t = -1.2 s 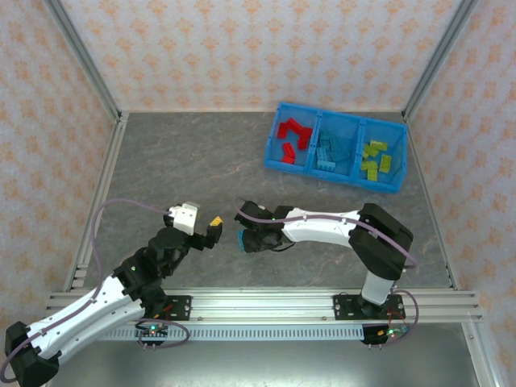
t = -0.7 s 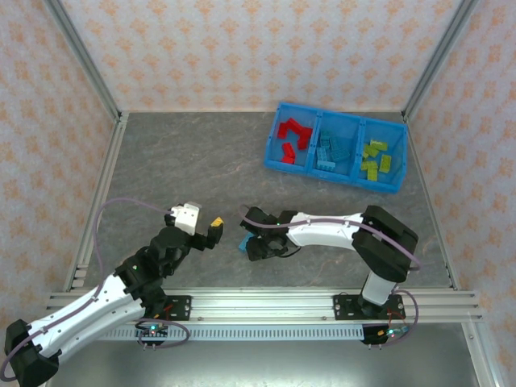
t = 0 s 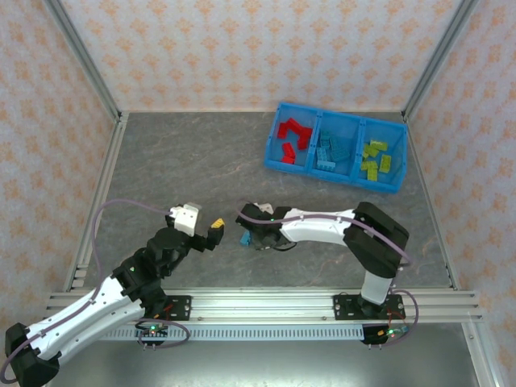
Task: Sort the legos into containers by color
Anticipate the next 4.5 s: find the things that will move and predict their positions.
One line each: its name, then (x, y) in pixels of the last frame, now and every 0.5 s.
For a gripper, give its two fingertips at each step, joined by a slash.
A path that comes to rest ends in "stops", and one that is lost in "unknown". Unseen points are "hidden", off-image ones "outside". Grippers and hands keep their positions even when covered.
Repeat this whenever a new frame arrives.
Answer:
blue lego brick: (247, 236) (248, 235) (248, 235) (248, 235) (248, 235) (255, 231) (272, 222) hidden (334, 149) (334, 149)
robot's left gripper: (191, 208)/(220, 219) (199, 209)/(225, 224) (196, 209)/(224, 223) (195, 211)/(223, 223) (190, 207)/(219, 219) (189, 207)/(218, 219) (201, 211)/(227, 227) (209, 213)/(233, 231) (187, 208)/(217, 218) (148, 195)/(180, 192)
robot's right gripper: (261, 239)/(270, 238) (317, 190)/(324, 193) (380, 150)/(388, 159) (355, 155)/(369, 169) (255, 233)/(275, 237) (237, 233)/(255, 235) (269, 222)/(275, 224) (332, 146)/(337, 149) (335, 139)/(352, 147) (365, 190)/(394, 202)

